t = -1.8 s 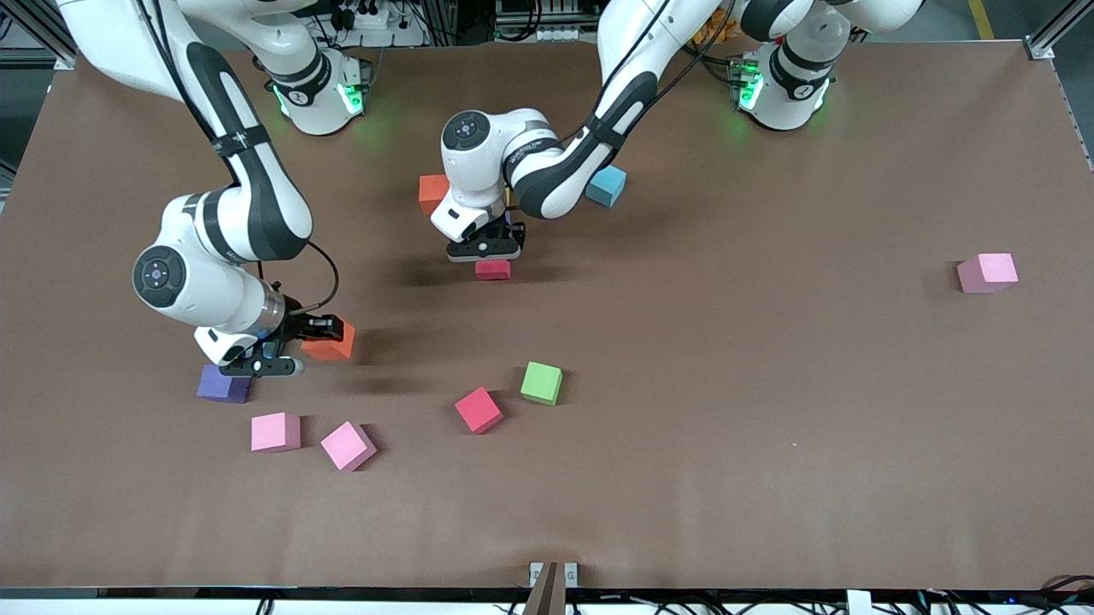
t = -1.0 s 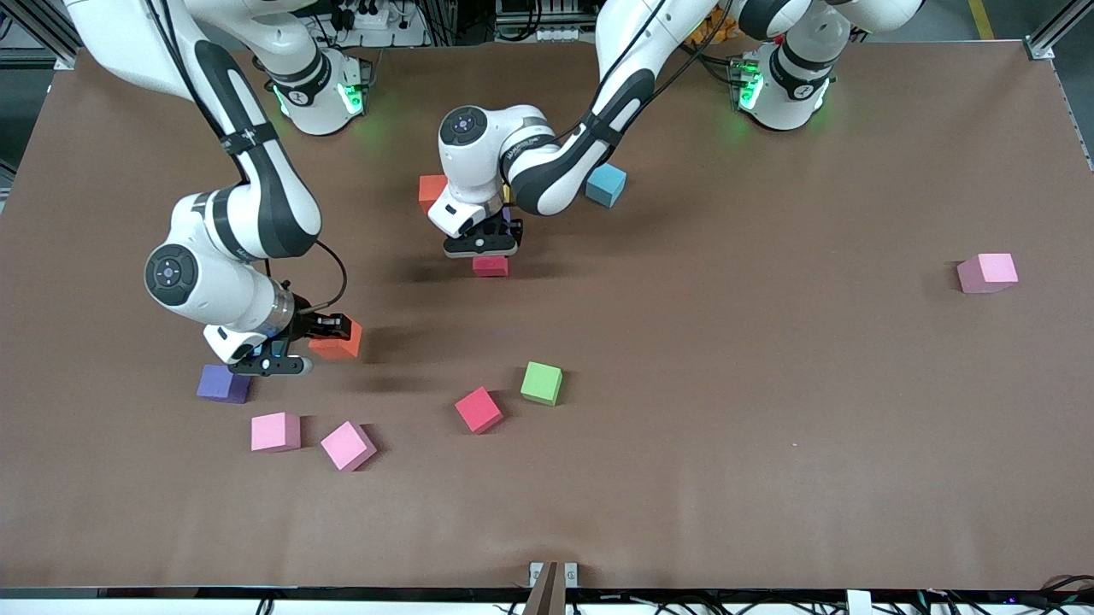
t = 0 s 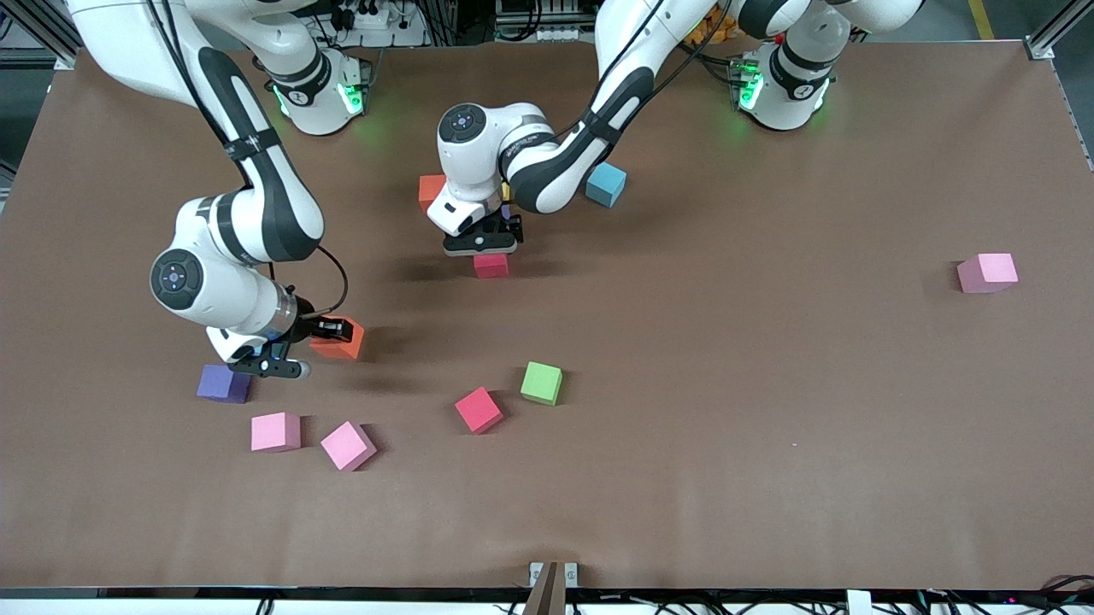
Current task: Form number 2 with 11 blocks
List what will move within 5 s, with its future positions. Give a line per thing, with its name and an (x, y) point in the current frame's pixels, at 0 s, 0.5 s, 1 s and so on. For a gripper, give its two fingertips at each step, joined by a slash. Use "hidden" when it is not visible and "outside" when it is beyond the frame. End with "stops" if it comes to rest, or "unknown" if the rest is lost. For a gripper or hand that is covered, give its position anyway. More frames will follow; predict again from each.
orange block: (338, 338) (353, 334) (370, 315) (382, 298) (398, 285) (406, 279) (426, 274) (435, 275) (451, 268) stops
robot's left gripper: (469, 252)/(507, 249) (465, 251)/(508, 247) (467, 250)/(510, 246) (473, 249)/(515, 244) (474, 241)/(515, 237) (476, 239)/(518, 234) (478, 238)/(520, 233) (469, 220)/(512, 216) (481, 178)/(525, 176) (488, 157)/(534, 156) (508, 163)/(557, 163)
robot's right gripper: (323, 334)/(349, 337) (339, 327)/(363, 336) (355, 305)/(376, 320) (373, 285)/(388, 306) (393, 272)/(406, 295) (400, 266)/(409, 290) (420, 260)/(427, 284) (432, 261)/(437, 286) (449, 254)/(452, 279) stops

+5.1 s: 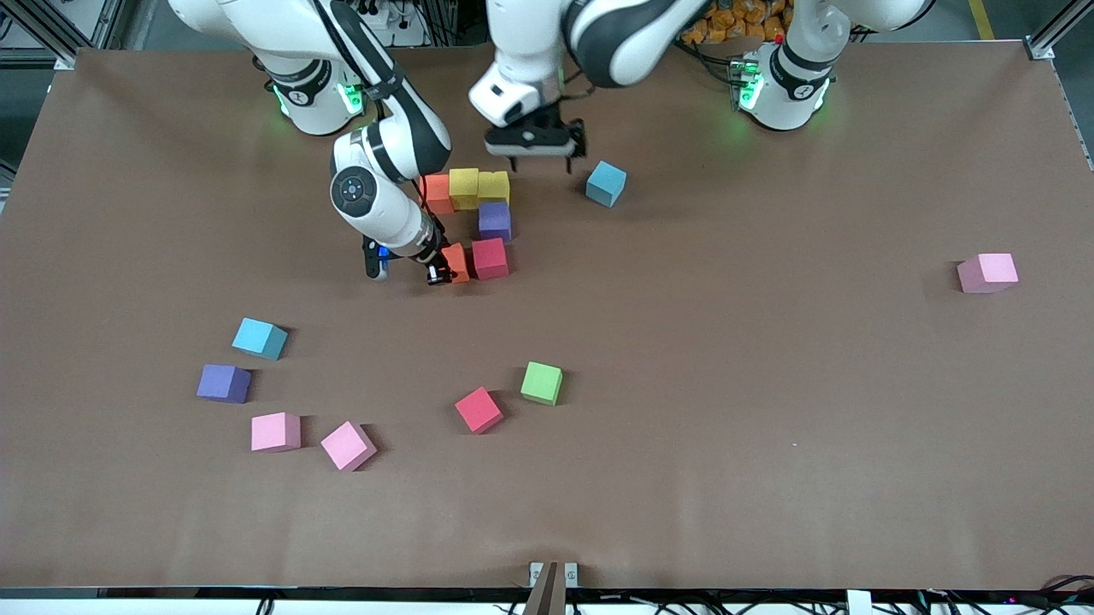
robot's left gripper: (517, 170)/(567, 171) (586, 237)/(640, 238) (615, 223)/(676, 220) (629, 225)/(691, 222) (635, 213)/(698, 211) (641, 207)/(705, 205) stops

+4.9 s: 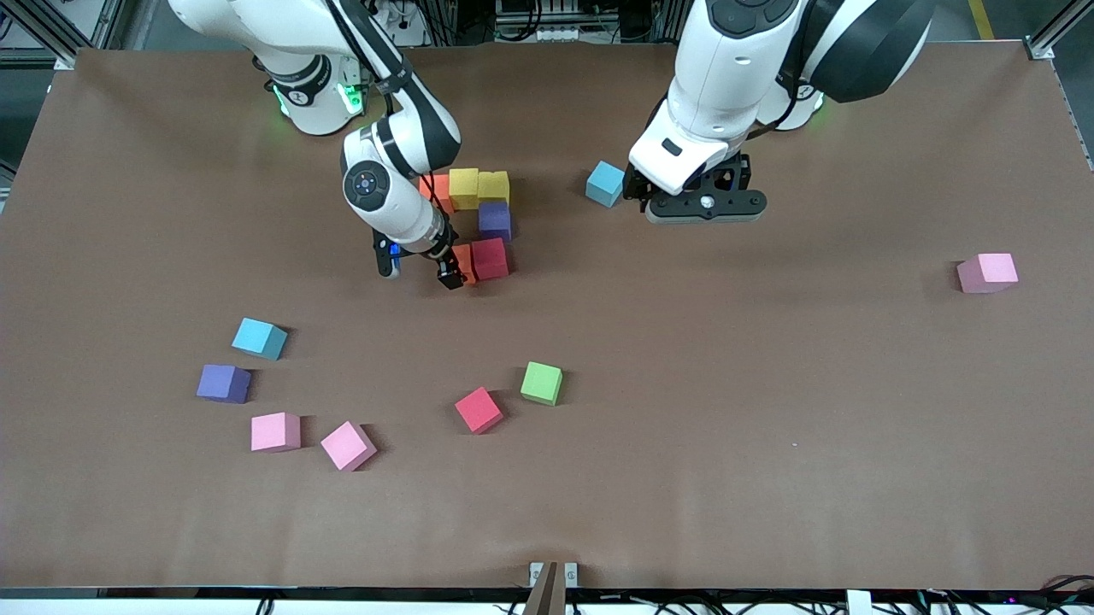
robot's left gripper: (643, 208)/(706, 206) (643, 208)/(706, 206) (643, 208)/(706, 206) (643, 208)/(706, 206) (642, 208)/(705, 206) (588, 256)/(648, 262) (564, 374)/(621, 382) (535, 410)/(586, 407) (518, 409)/(566, 408) (504, 393)/(551, 405) (516, 399)/(562, 413)
robot's right gripper: (455, 239)/(463, 278) (452, 232)/(462, 271) (443, 234)/(454, 274) (394, 273)/(408, 313) (349, 320)/(367, 360) (311, 339)/(341, 370) (257, 351)/(301, 362) (280, 377)/(324, 375) (262, 396)/(309, 383) (233, 414)/(282, 400) (229, 429)/(277, 418)

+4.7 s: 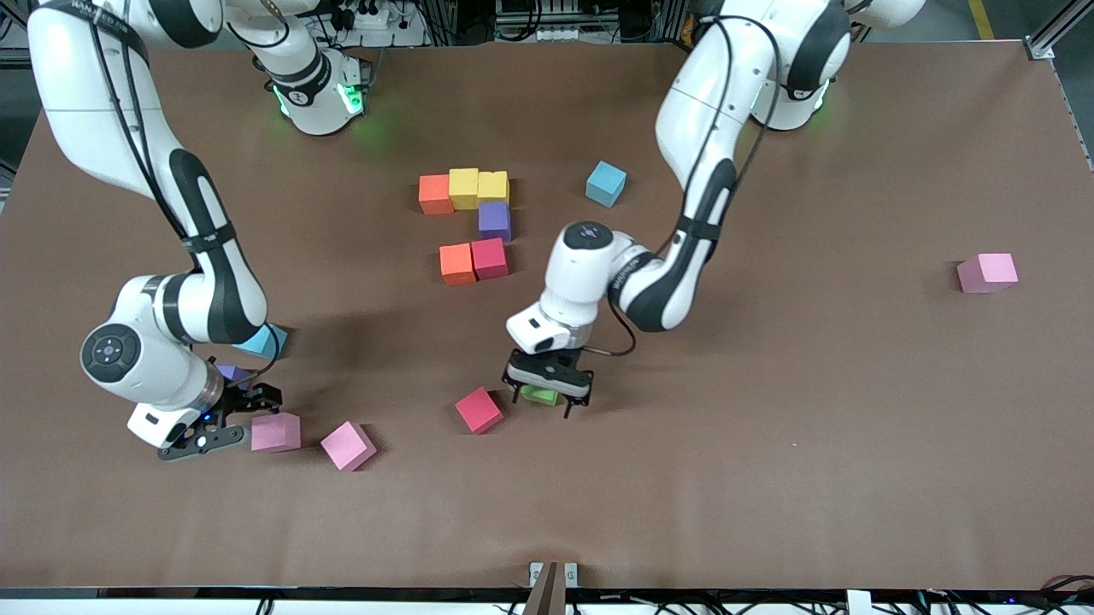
green block: (542, 383) (542, 383) (542, 383) (542, 383) (541, 383) (540, 384) (518, 361) (472, 305) (453, 269) (419, 247) (403, 252)
pink block: (275, 432) (275, 432) (275, 432) (275, 432) (277, 433) (287, 426) (314, 382) (333, 325) (318, 307) (304, 310) (304, 310)
robot's left gripper: (517, 402)/(564, 415) (513, 396)/(559, 410) (507, 387)/(553, 401) (511, 386)/(555, 400) (516, 384)/(560, 398) (524, 389)/(554, 398) (500, 371)/(529, 381) (452, 300)/(478, 315) (444, 261)/(464, 281) (395, 234)/(413, 259) (386, 241)/(396, 267)
robot's right gripper: (224, 423)/(273, 411) (232, 428)/(279, 417) (231, 433)/(278, 423) (244, 436)/(290, 428) (255, 436)/(288, 432) (275, 432)/(303, 433) (294, 384)/(320, 387) (323, 310)/(347, 321) (301, 298)/(321, 313) (292, 298)/(305, 320) (297, 296)/(305, 320)

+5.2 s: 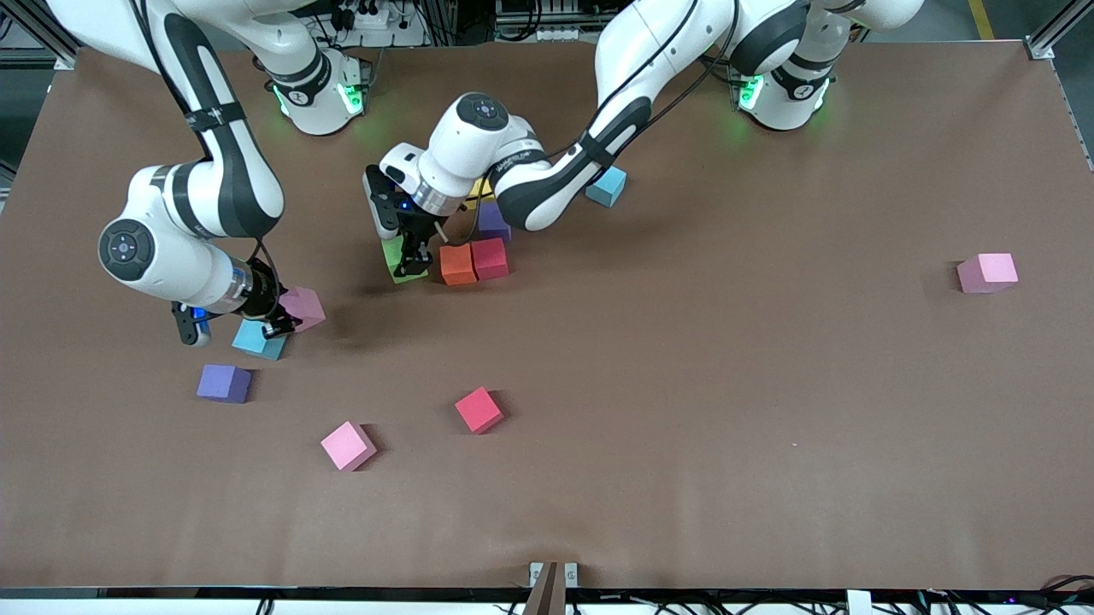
pink block: (299, 311) (273, 315) (266, 323) (256, 329) (249, 331) stops
robot's left gripper: (389, 248)/(397, 274) (386, 241)/(393, 267) (394, 250)/(400, 275) (401, 252)/(407, 276) (404, 248)/(409, 272) (405, 251)/(411, 275) (394, 247)/(401, 272) (403, 254)/(408, 279) (406, 254)/(410, 279) (408, 247)/(410, 272) (418, 244)/(417, 268)
robot's right gripper: (289, 297)/(297, 322) (265, 301)/(269, 328) (258, 310)/(261, 336) (249, 315)/(253, 341) (240, 317)/(246, 343) stops

